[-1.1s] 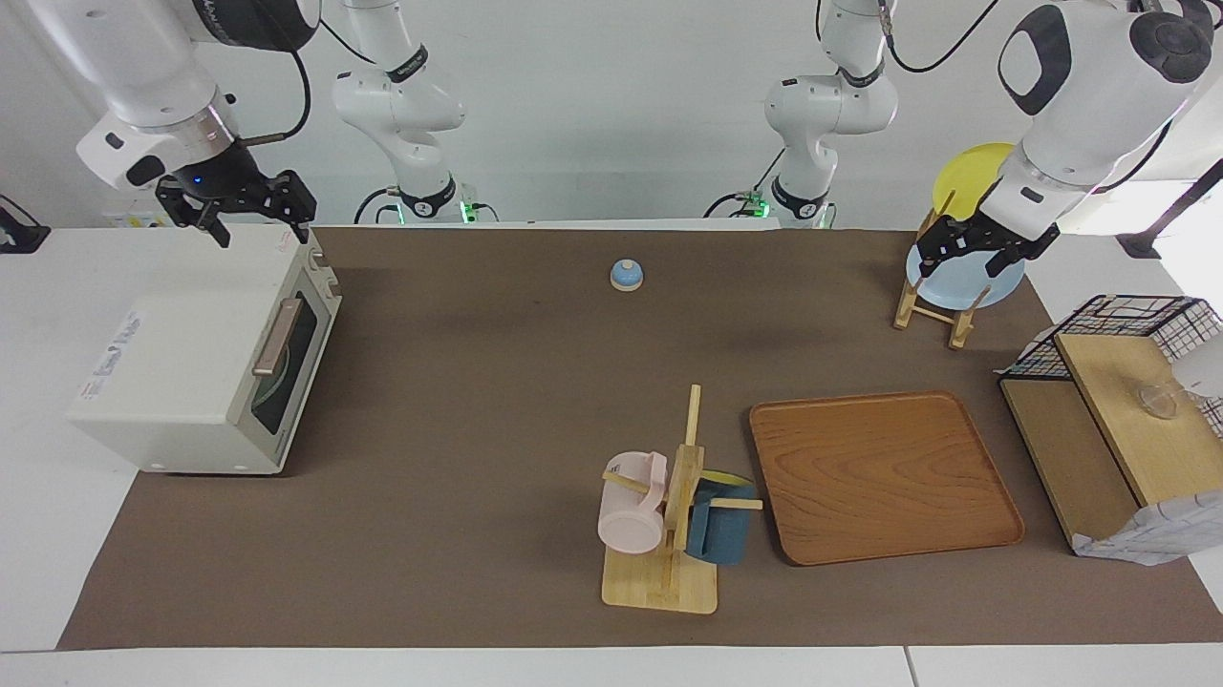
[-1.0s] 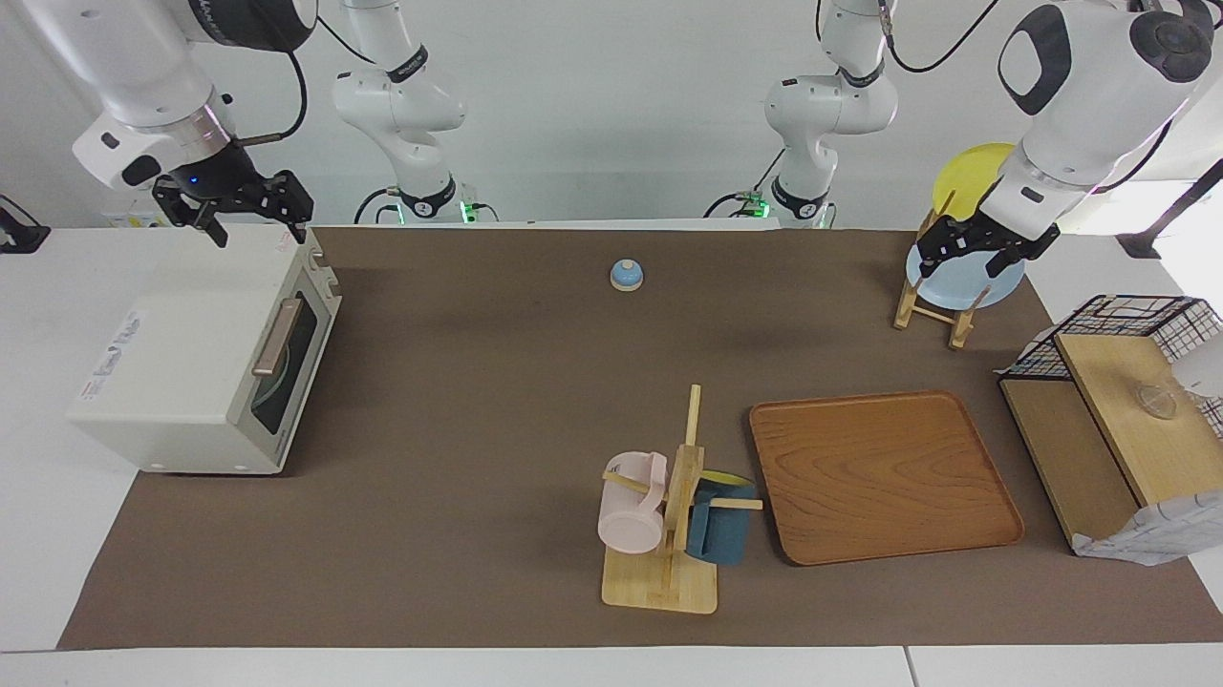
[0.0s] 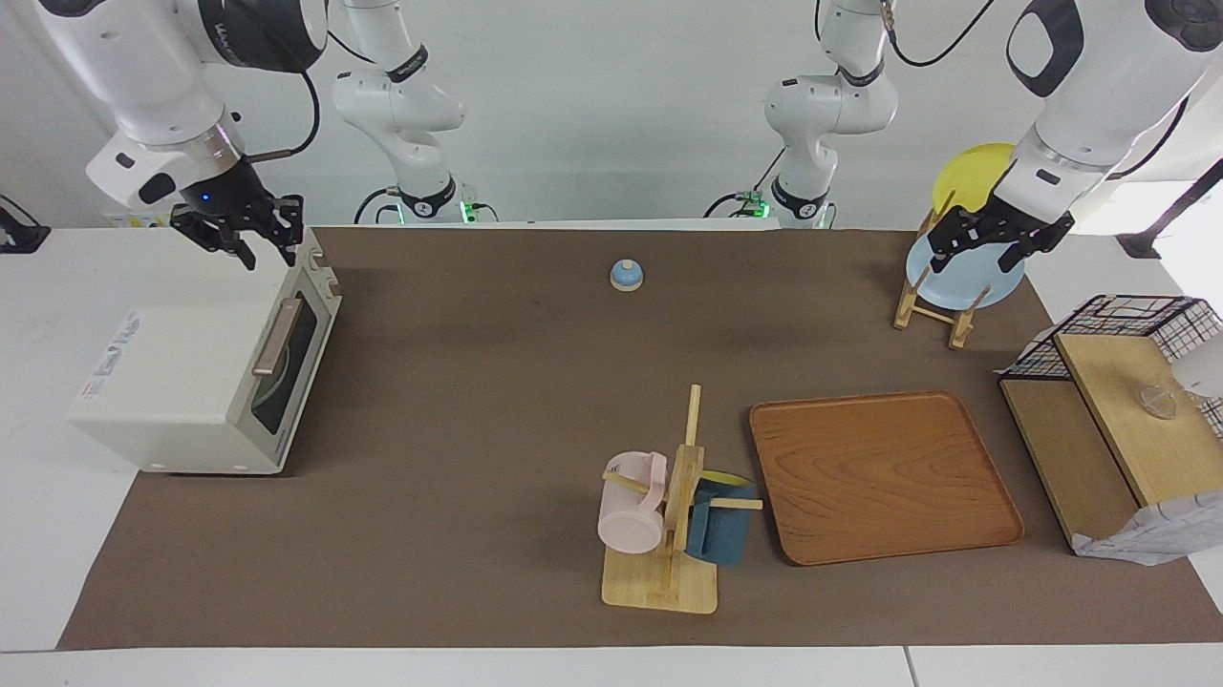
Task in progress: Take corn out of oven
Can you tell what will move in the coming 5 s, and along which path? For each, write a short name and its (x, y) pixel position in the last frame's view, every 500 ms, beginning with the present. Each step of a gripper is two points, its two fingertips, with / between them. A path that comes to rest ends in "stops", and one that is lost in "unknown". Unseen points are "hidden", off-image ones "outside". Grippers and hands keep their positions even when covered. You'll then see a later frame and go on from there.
oven door with glass window: (285, 366) (285, 366) (285, 366) (287, 366) (329, 380) (349, 388) stops
light green plate: hidden hidden hidden hidden (285, 380) (285, 380) (287, 382) (289, 382) (292, 393) (394, 385) (597, 382)
yellow corn cob: hidden hidden hidden hidden (279, 372) (281, 374) (285, 378) (285, 378) (285, 391) (375, 380) (577, 378)
robot's right gripper: (251, 264)/(290, 261) (279, 322)/(280, 322) (280, 344)/(281, 344) (282, 348)/(283, 347) (372, 394)/(372, 394) (396, 395)/(399, 394) (338, 392)/(370, 391) (330, 386)/(361, 385) (343, 385)/(346, 385) (494, 359)/(496, 359) (687, 377)/(689, 377)

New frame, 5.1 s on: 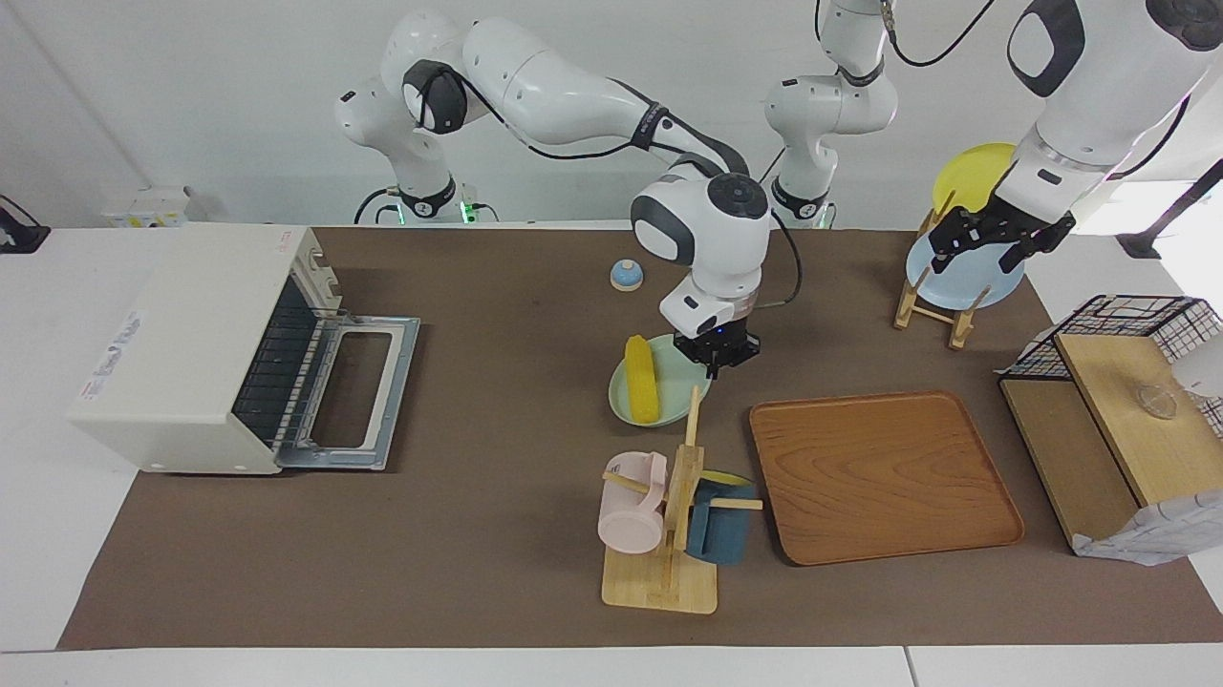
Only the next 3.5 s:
oven door with glass window: (352, 391) (352, 391) (352, 391) (352, 391) (352, 391) (348, 388) (319, 378) (285, 366)
yellow corn cob: (640, 378) (688, 384) (688, 384) (688, 384) (688, 384) (763, 410) (830, 438) (894, 466)
robot's left gripper: (942, 266)/(1006, 263) (948, 274)/(1011, 269) (869, 329)/(925, 318) (704, 385)/(752, 373) (672, 396)/(713, 384) (740, 422)/(770, 414) (881, 474)/(916, 468) (951, 371)/(1010, 357)
robot's right gripper: (709, 377)/(711, 377) (696, 386)/(730, 391) (479, 406)/(500, 408) (416, 404)/(420, 404) (404, 406)/(407, 406) (399, 404)/(403, 404) (335, 371)/(340, 371) (281, 329)/(292, 329)

